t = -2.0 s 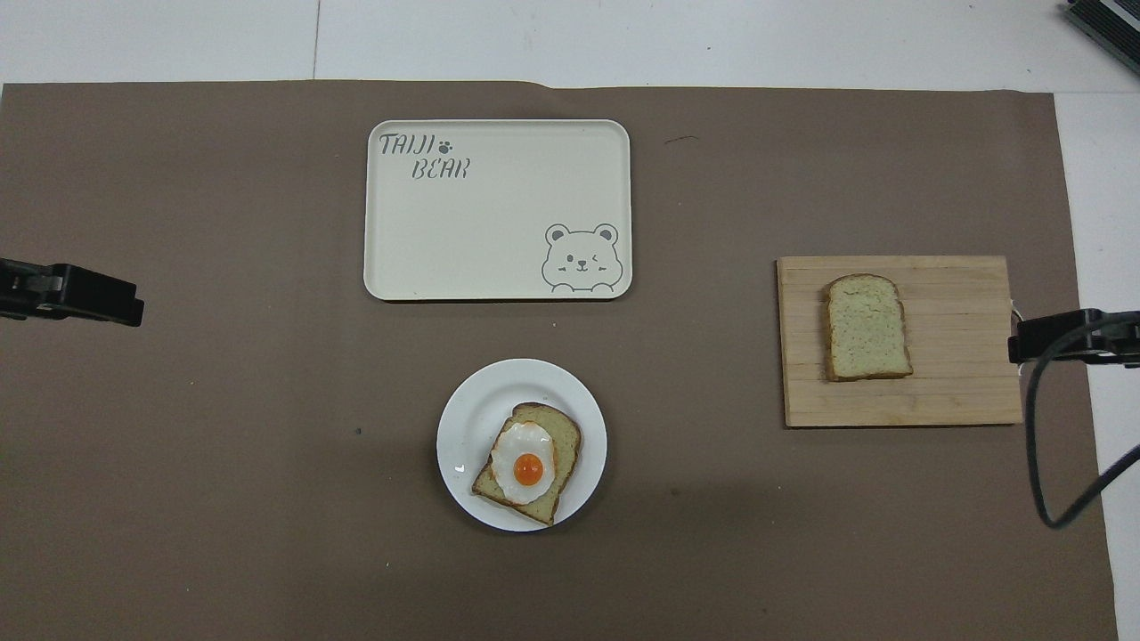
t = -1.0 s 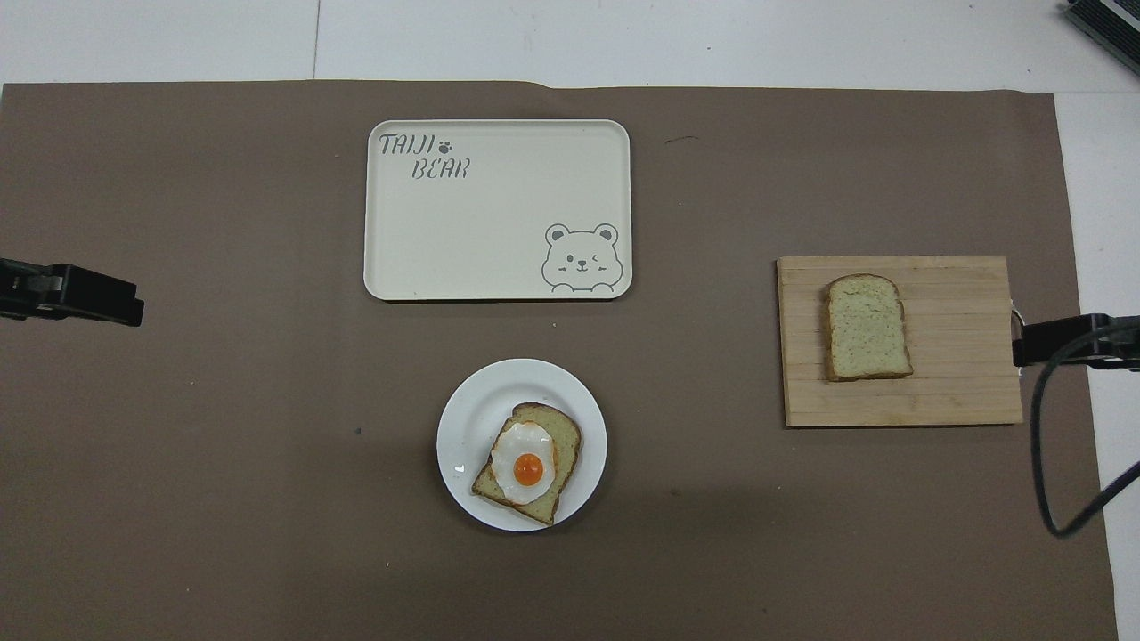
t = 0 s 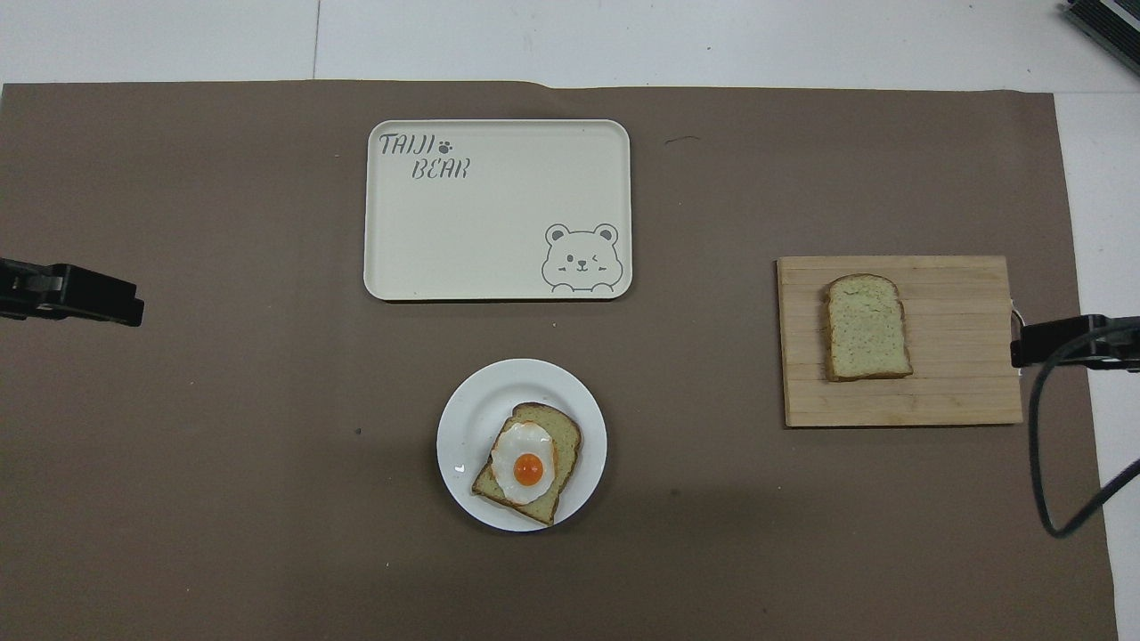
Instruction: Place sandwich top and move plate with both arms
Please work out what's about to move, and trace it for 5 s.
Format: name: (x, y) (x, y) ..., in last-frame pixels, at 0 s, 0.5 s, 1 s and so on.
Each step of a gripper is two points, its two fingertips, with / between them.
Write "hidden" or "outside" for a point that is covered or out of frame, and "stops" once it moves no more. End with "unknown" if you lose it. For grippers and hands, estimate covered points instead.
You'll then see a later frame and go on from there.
robot's right gripper: (1130, 358)/(1021, 354) (1128, 359)/(1019, 355) (1123, 361)/(1015, 357) (1120, 362)/(1012, 358) (1126, 362)/(1017, 360) (1102, 356)/(998, 354) (1039, 327)/(947, 325) (996, 302)/(915, 303) (973, 284)/(902, 282) (947, 285)/(885, 282) (934, 304)/(876, 306)

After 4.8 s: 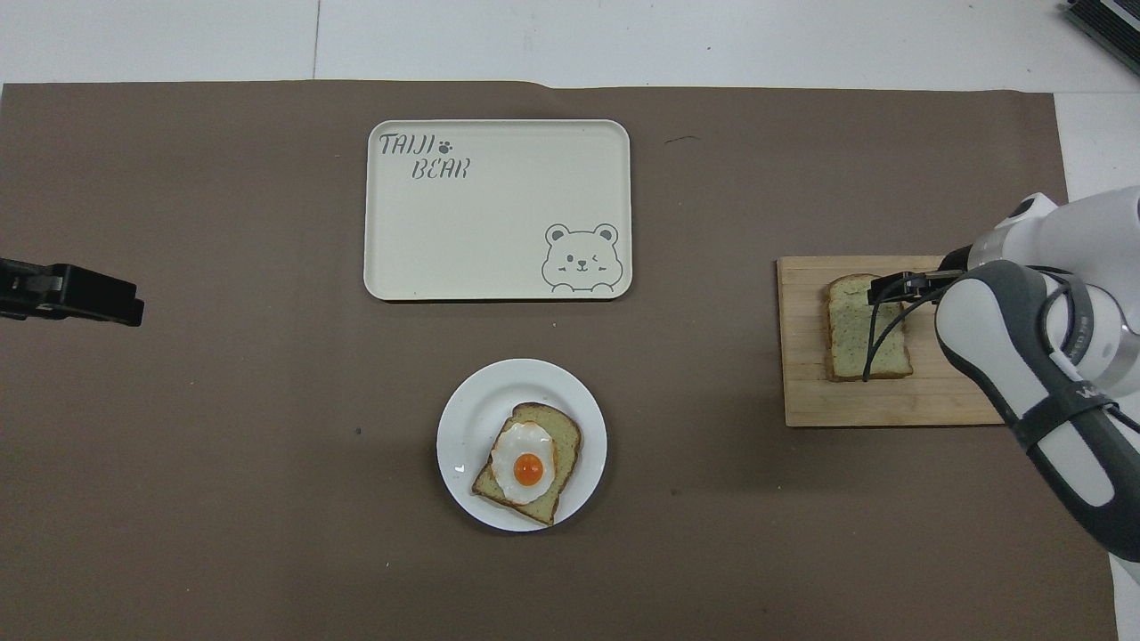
plain bread slice: (867, 328) (867, 328) (867, 328) (867, 328) (867, 327) (867, 325) (871, 319) (841, 319) (748, 334) (673, 359) (590, 375)
robot's right gripper: (932, 295)/(873, 295) (925, 309)/(870, 311) (909, 312)/(875, 313) (899, 311)/(891, 312) (897, 311)/(894, 312) (900, 305)/(896, 305) (909, 299)/(906, 299) (882, 301)/(879, 300) (788, 315)/(784, 315) (712, 338)/(709, 338) (637, 356)/(633, 355)

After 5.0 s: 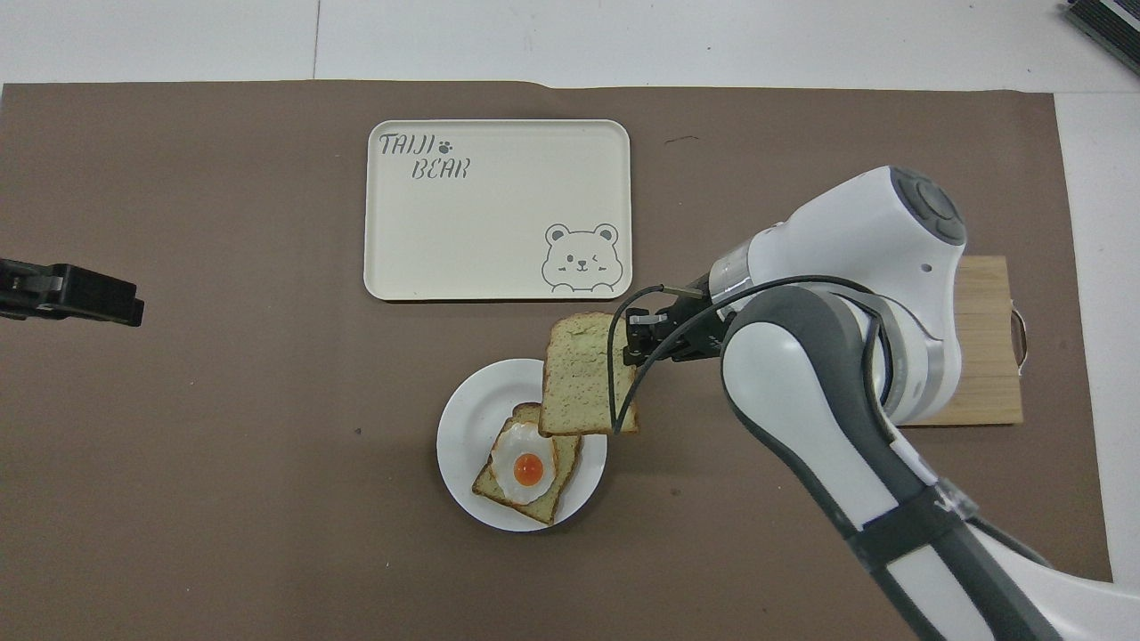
plain bread slice: (588, 376) (534, 417) (519, 449) stops
robot's left gripper: (120, 316)/(13, 311) (120, 316)/(13, 311) (120, 316)/(13, 311) (120, 316)/(13, 311) (120, 316)/(13, 311) (120, 316)/(13, 311) (120, 316)/(13, 311) (120, 316)/(13, 311) (124, 317)/(17, 313) (176, 330)/(96, 331) (213, 331)/(157, 330)
robot's right gripper: (634, 357)/(631, 356) (575, 396)/(571, 396) (553, 429)/(549, 429) (560, 439)/(556, 439) (568, 436)/(548, 435) (637, 383)/(577, 380) (761, 324)/(697, 319) (815, 298)/(745, 296) (873, 315)/(792, 315) (944, 319)/(854, 315) (1052, 333)/(954, 318)

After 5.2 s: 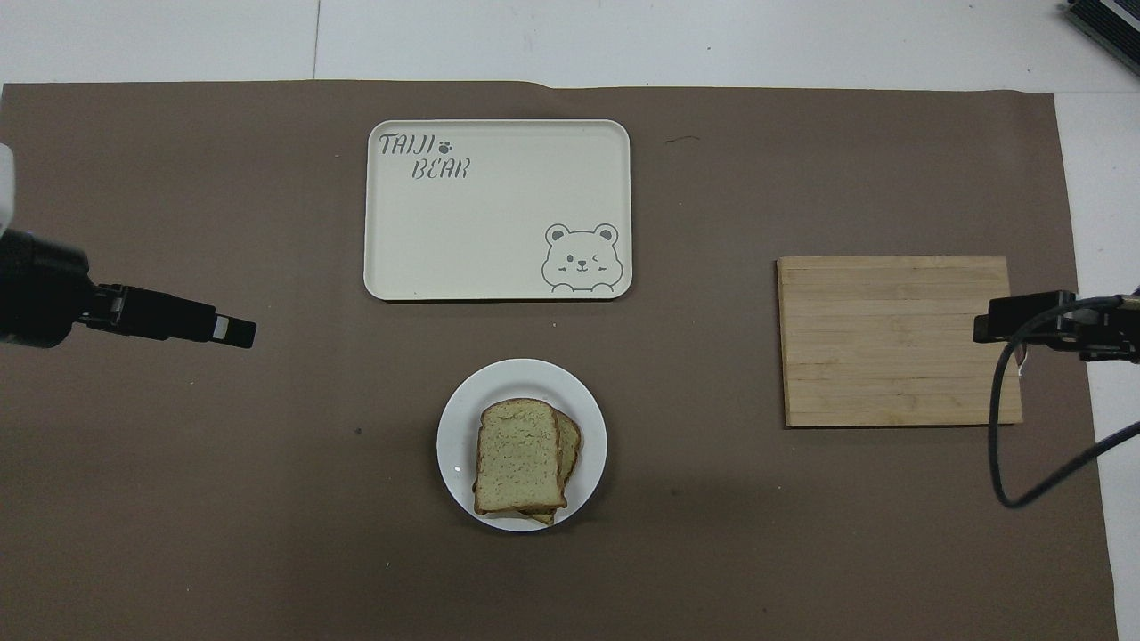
robot's left gripper: (237, 337)/(188, 332) (264, 345)/(227, 337) (295, 347)/(263, 341) (332, 350)/(305, 348) (384, 371)/(359, 367) (420, 408)/(403, 404) (439, 421)/(425, 418) (450, 437)/(437, 433) (454, 444)/(444, 440) (455, 446)/(451, 444) (454, 448)/(453, 448)
robot's right gripper: (1083, 347)/(982, 329) outside/(1070, 350) outside/(1050, 347) outside/(1051, 342) outside/(1039, 342) (1138, 346)/(1035, 332) stops

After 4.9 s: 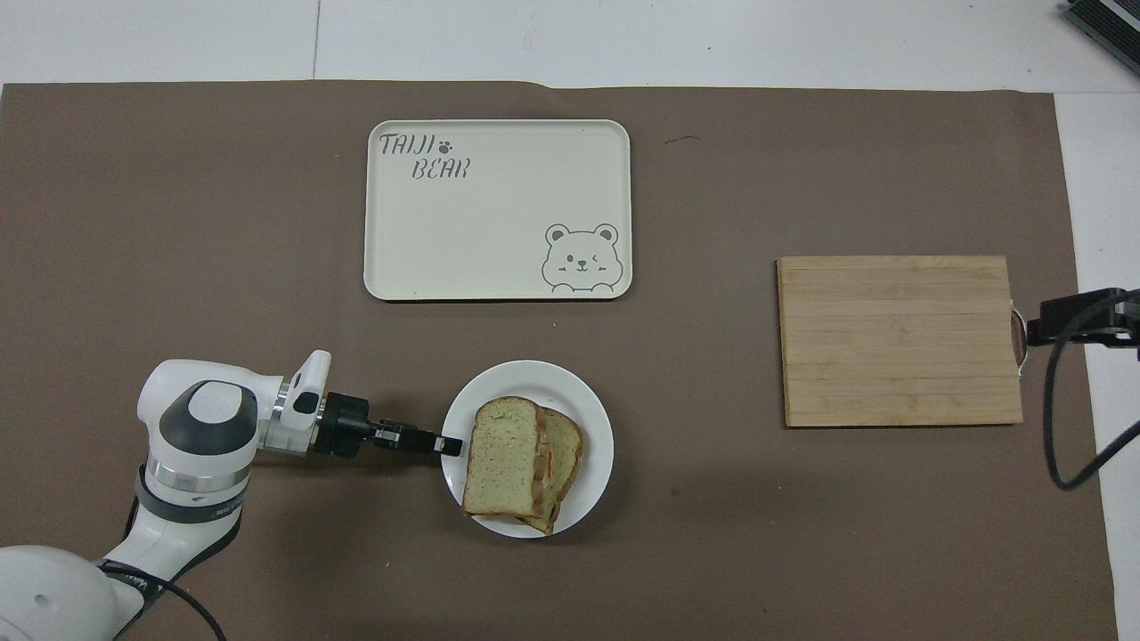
plain bread slice: (504, 458) (499, 458) (499, 444) (496, 415) (474, 374) (456, 335) (449, 284) (449, 236) (452, 215) (459, 215) (465, 226)
white round plate: (527, 449) (527, 450) (527, 436) (524, 409) (506, 367) (486, 331) (481, 280) (481, 234) (481, 211) (484, 212) (491, 222)
bread slice with fried egg: (533, 470) (536, 470) (536, 456) (535, 427) (518, 387) (500, 349) (495, 299) (495, 252) (493, 227) (497, 228) (500, 238)
robot's left gripper: (454, 447)/(453, 447) (454, 448)/(453, 448) (452, 438)/(452, 438) (446, 410)/(445, 410) (423, 371)/(422, 371) (403, 331)/(402, 332) (395, 282)/(394, 283) (396, 239)/(395, 240) (401, 219)/(400, 220) (408, 219)/(407, 221) (420, 230)/(419, 231)

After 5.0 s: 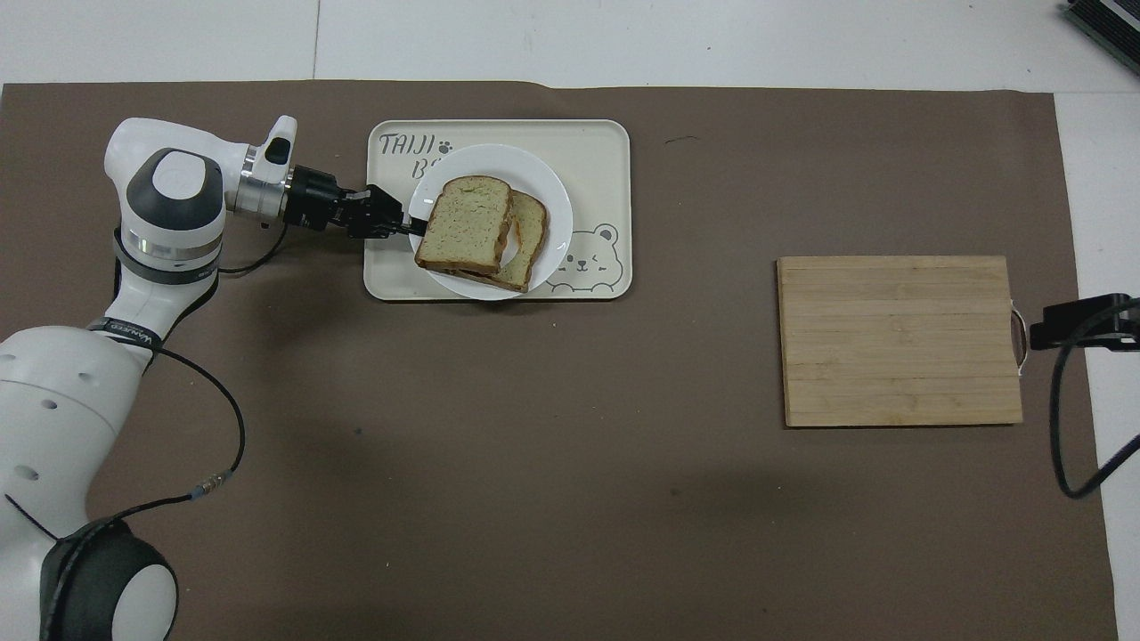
robot's left gripper: (420, 230)/(419, 231) (416, 224)/(411, 230) (399, 205)/(384, 227) (375, 189)/(353, 212) (324, 172)/(279, 187) (250, 163)/(188, 172) (227, 175)/(157, 183) (200, 193)/(122, 202) (152, 244)/(61, 252) (118, 304)/(21, 309) (101, 316)/outside

